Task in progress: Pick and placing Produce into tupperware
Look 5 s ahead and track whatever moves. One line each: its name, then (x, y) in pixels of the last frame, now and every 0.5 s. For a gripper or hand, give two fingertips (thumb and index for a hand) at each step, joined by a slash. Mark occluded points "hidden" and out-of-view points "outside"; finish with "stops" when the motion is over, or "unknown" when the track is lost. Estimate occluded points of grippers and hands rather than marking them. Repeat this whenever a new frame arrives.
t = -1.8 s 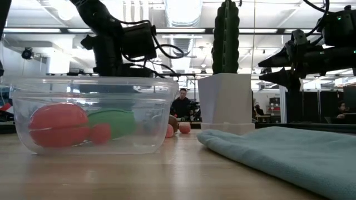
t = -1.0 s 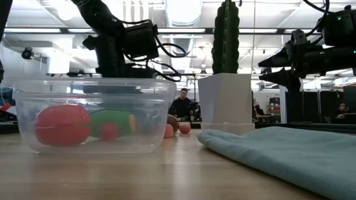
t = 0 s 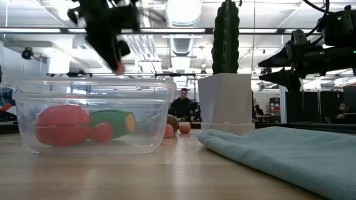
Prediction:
small pinkish-red fruit: (118, 68) hidden (87, 133) (86, 133) stops
red strawberry: hidden hidden hidden hidden hidden hidden hidden hidden hidden (112, 44) (104, 75)
robot's left gripper: (118, 71)/(115, 69) (97, 70)/(89, 61) (127, 74)/(121, 72) (134, 110)/(137, 109) (135, 121)/(138, 123) (138, 123)/(141, 124) (137, 130)/(139, 132) (138, 130)/(139, 131) (136, 101)/(136, 100) (113, 49)/(105, 39) (108, 69)/(96, 59)

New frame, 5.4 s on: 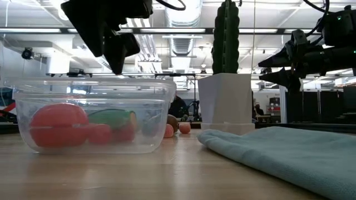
pink peach: (185, 128) (185, 128) (185, 128) (185, 128) (185, 128) (185, 128) (185, 128) (185, 128) (181, 117) (170, 90) (133, 58)
brown kiwi: (169, 123) (169, 123) (169, 123) (169, 123) (169, 123) (169, 123) (168, 123) hidden hidden (161, 123) (161, 123)
robot's left gripper: (116, 72)/(99, 57) (141, 78)/(138, 77) (143, 96)/(146, 93) (147, 104)/(146, 102) (184, 88)/(185, 87) (182, 99)/(183, 99) (188, 119)/(190, 120) (183, 127)/(185, 130) (184, 131)/(186, 132) (180, 114)/(181, 115) (133, 66)/(129, 62)

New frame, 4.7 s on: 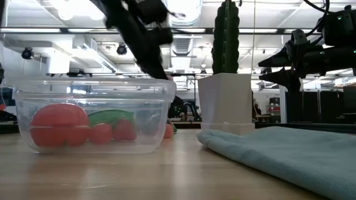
pink peach: (166, 79) (124, 65) (135, 133) (126, 137) stops
robot's left gripper: (167, 85)/(167, 84) (125, 56)/(119, 50) (136, 66)/(125, 51) (131, 105)/(129, 104) (135, 124)/(135, 125) (142, 124)/(141, 124) (137, 130)/(136, 131) (137, 130)/(136, 131) (133, 101)/(132, 100) (98, 43)/(93, 36) (112, 68)/(100, 55)

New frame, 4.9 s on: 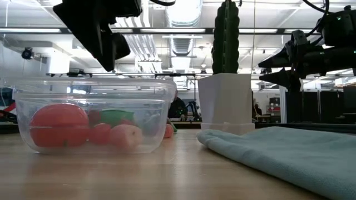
green cucumber: (158, 126) (158, 126) (158, 126) (158, 126) (158, 126) (158, 126) (155, 119) (143, 57) (130, 36) (126, 81) (125, 131)
robot's left gripper: (109, 68)/(99, 57) (131, 75)/(125, 71) (148, 115)/(145, 115) (159, 113)/(157, 116) (162, 116)/(157, 118) (162, 126)/(157, 129) (158, 127)/(155, 129) (145, 62)/(140, 58) (131, 41)/(122, 25) (110, 82)/(102, 67) (149, 66)/(135, 64)

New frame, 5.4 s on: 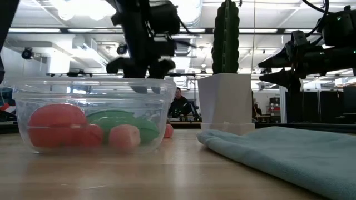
brown kiwi: (161, 123) (170, 124) (170, 124) (170, 124) (171, 124) (170, 124) (175, 123) (182, 123) (189, 123) (192, 123) (194, 123)
robot's left gripper: (159, 99)/(147, 102) (165, 113)/(152, 117) (168, 113)/(156, 117) (169, 119)/(157, 122) (169, 121)/(157, 124) (169, 118)/(159, 120) (176, 101)/(168, 106) (175, 103)/(170, 107) (172, 99)/(169, 104) (165, 89)/(167, 96) (167, 95)/(168, 99)

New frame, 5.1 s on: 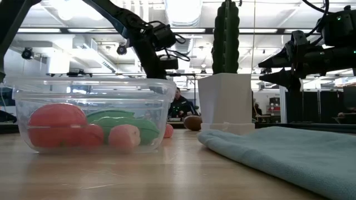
brown kiwi: (194, 123) (195, 123) (195, 123) (192, 123) (193, 123) (195, 123) (196, 123) (196, 123) (196, 123) (190, 110) (180, 88)
human hand: outside outside outside (71, 23)/(103, 32) (21, 107)/(61, 115) (17, 178)/(58, 175) outside (6, 192)/(25, 194) (7, 187)/(30, 188) outside outside
robot's left gripper: (166, 95)/(167, 99) (174, 89)/(176, 97) (185, 99)/(183, 101) (193, 112)/(193, 114) (191, 119)/(191, 121) (194, 120)/(195, 121) (191, 122)/(192, 125) (191, 124)/(192, 127) (192, 123)/(193, 126) (188, 122)/(189, 124) (176, 94)/(177, 95)

